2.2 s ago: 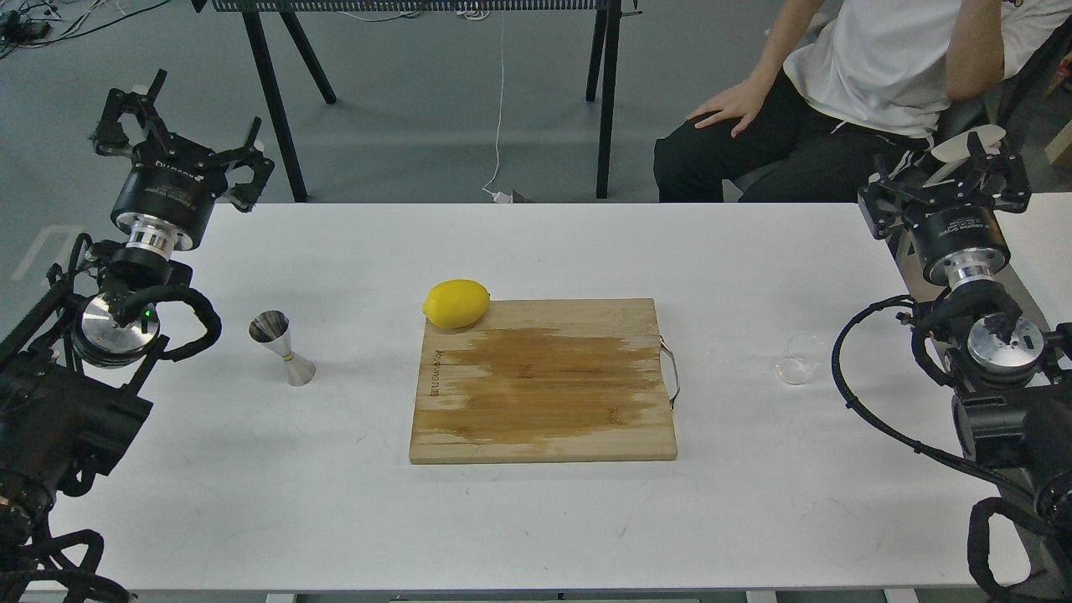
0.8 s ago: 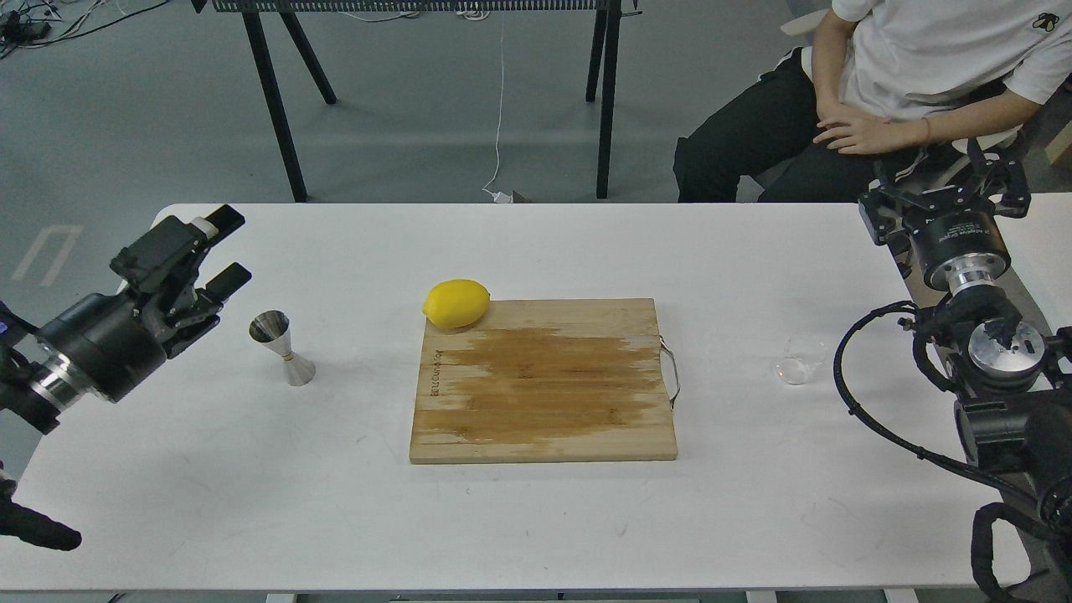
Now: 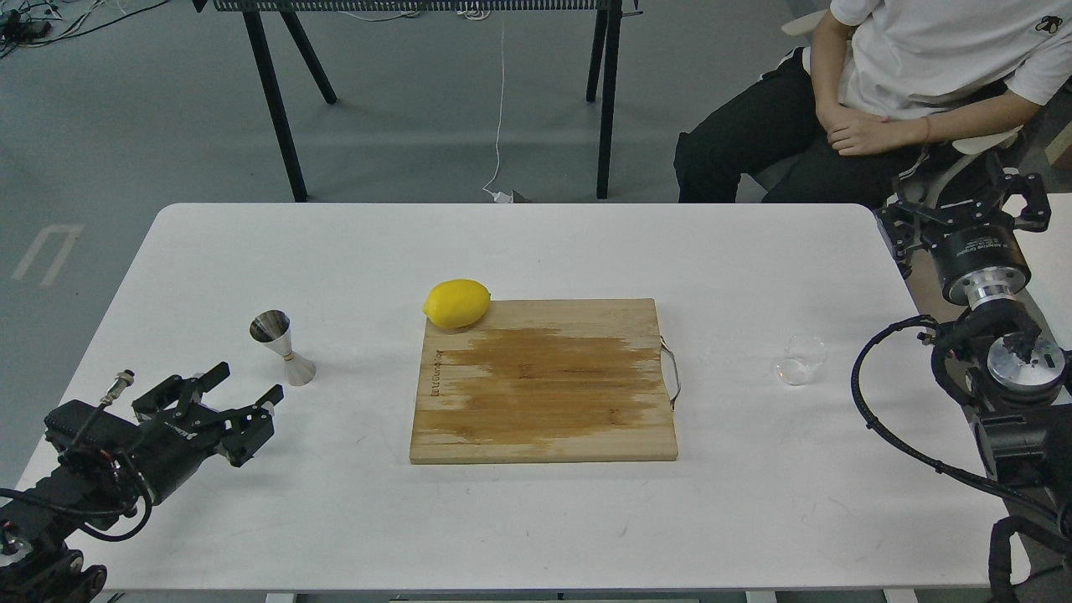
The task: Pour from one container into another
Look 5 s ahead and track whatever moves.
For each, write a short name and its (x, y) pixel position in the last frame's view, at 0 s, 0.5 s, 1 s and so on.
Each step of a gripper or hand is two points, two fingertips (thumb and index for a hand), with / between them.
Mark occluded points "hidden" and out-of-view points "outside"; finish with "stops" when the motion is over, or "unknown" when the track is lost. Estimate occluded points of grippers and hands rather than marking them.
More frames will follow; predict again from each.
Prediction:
steel jigger: (283, 347) (283, 347) (308, 312) (343, 264) (423, 239) (539, 302) (545, 332) (541, 341) stops
human hand on the left: (861, 122)/(851, 147) (883, 131)/(874, 144) (883, 137)/(875, 147) stops
human hand on the right: (842, 109)/(827, 127) (883, 69)/(868, 81) outside outside outside outside outside outside outside outside outside
robot's left gripper: (283, 390)/(235, 369) (308, 354)/(269, 342) (290, 346)/(284, 344) (335, 304)/(330, 302) (487, 234)/(484, 231) (554, 312)/(551, 309) (553, 352)/(548, 347) (561, 355)/(541, 336) (569, 360)/(543, 333) (532, 370)/(500, 334) (465, 255)/(423, 228)
robot's right gripper: (990, 155)/(902, 175) (983, 151)/(896, 175) (985, 154)/(898, 179) (989, 155)/(902, 179) (1020, 169)/(930, 193) (1036, 179)/(945, 203) (1046, 171)/(953, 196) (1053, 168)/(959, 193) (1051, 168)/(958, 194) (1050, 171)/(957, 197) outside/(1014, 210)

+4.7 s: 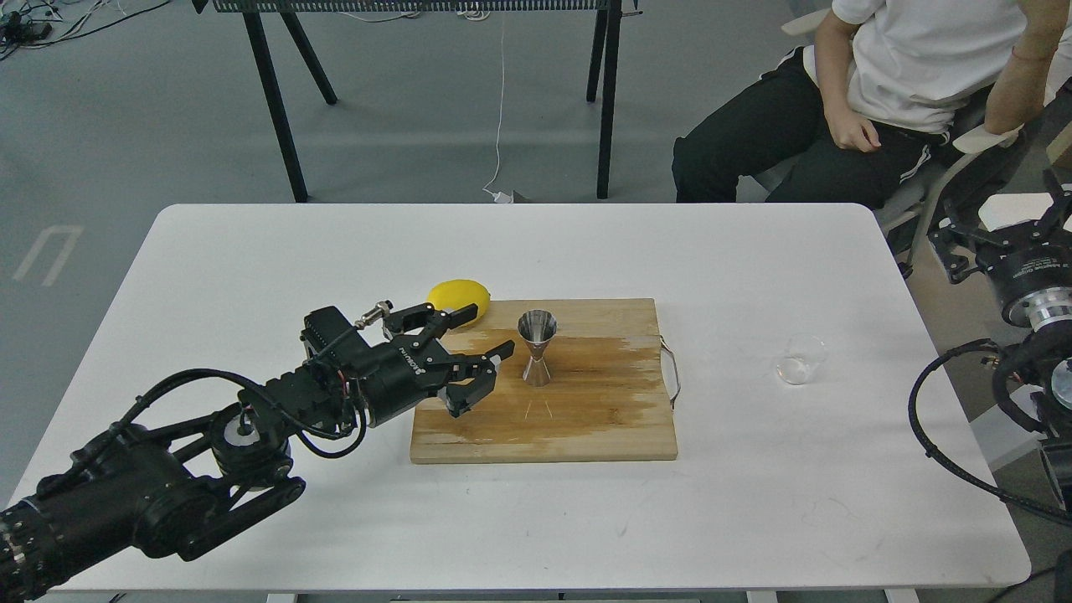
small clear glass beaker: (801, 360) (801, 360) (801, 360) (801, 360) (801, 360) (801, 360) (800, 358) (793, 347) (734, 310) (635, 255) (596, 256)
robot's left gripper: (514, 353)/(477, 314) (408, 179)/(377, 184) (124, 23)/(204, 90) (133, 74)/(218, 125) (135, 72)/(219, 124) (131, 70)/(217, 122) (126, 69)/(213, 121) (127, 69)/(213, 121) (112, 65)/(200, 117) (91, 60)/(181, 113) (81, 61)/(172, 115)
robot's right gripper: (1049, 171)/(956, 197) outside/(1024, 233) (1021, 260)/(928, 284) (971, 359)/(888, 378) (870, 369)/(801, 383) (845, 365)/(784, 375) (825, 354)/(781, 360) (813, 353)/(785, 357) (767, 272)/(738, 282) (641, 226)/(621, 252) (604, 231)/(592, 259)

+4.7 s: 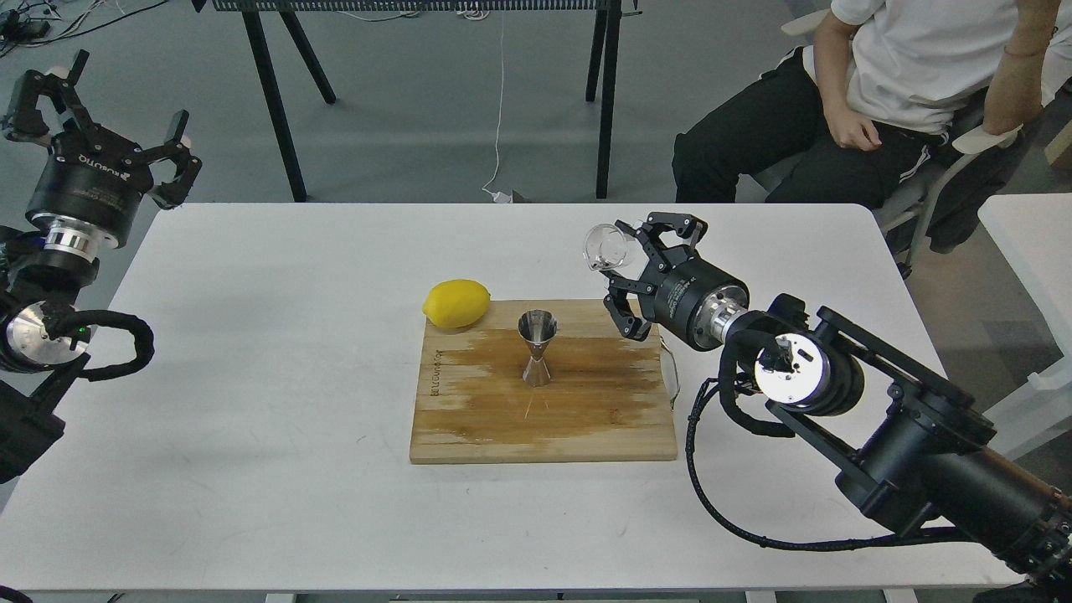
small clear glass beaker: (606, 248) (588, 261) (570, 275) (555, 285) (556, 291) (533, 301) (540, 293) (547, 279) (538, 279) (536, 288) (652, 254)
robot's left gripper: (86, 59)/(176, 113) (80, 63)/(172, 117) (80, 65)/(171, 119) (83, 73)/(173, 125) (82, 73)/(172, 126) (80, 74)/(170, 127) (81, 74)/(171, 127) (80, 74)/(170, 127) stops
robot's right gripper: (618, 227)/(602, 255) (580, 236)/(570, 265) (552, 247)/(550, 276) (555, 256)/(558, 282) (552, 262)/(557, 287) (529, 273)/(537, 295) (534, 265)/(543, 286) (545, 250)/(555, 268) (528, 260)/(541, 275) (529, 268)/(542, 282) (664, 223)/(655, 249)

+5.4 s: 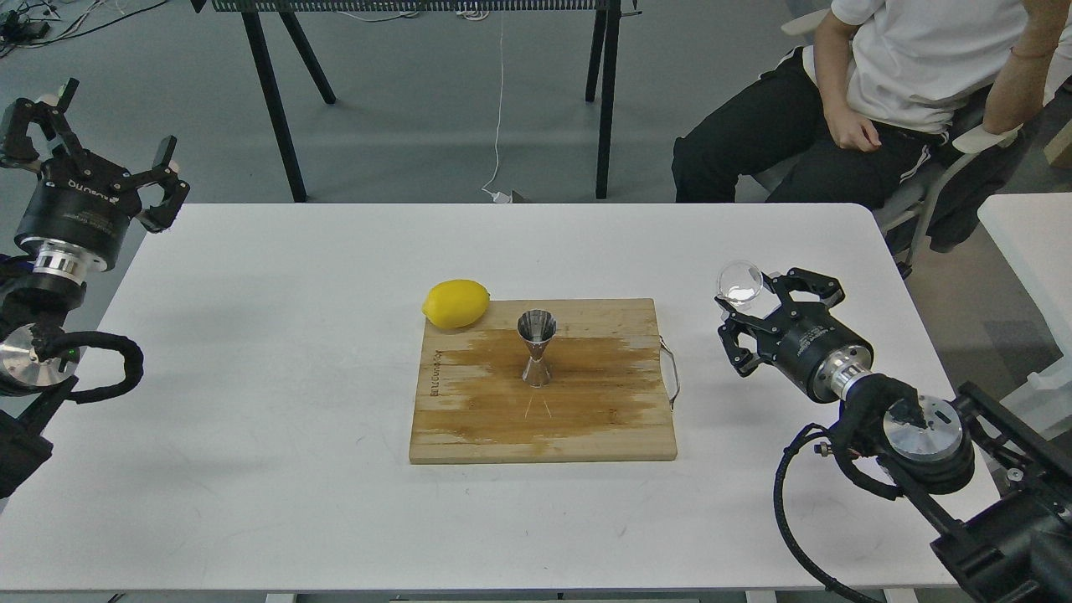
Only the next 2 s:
small clear glass beaker: (740, 286) (794, 355) (801, 365) stops
robot's right gripper: (763, 287)/(739, 303) (804, 349)/(778, 352) (814, 362)/(772, 365) (820, 362)/(770, 367) (852, 333)/(788, 341)

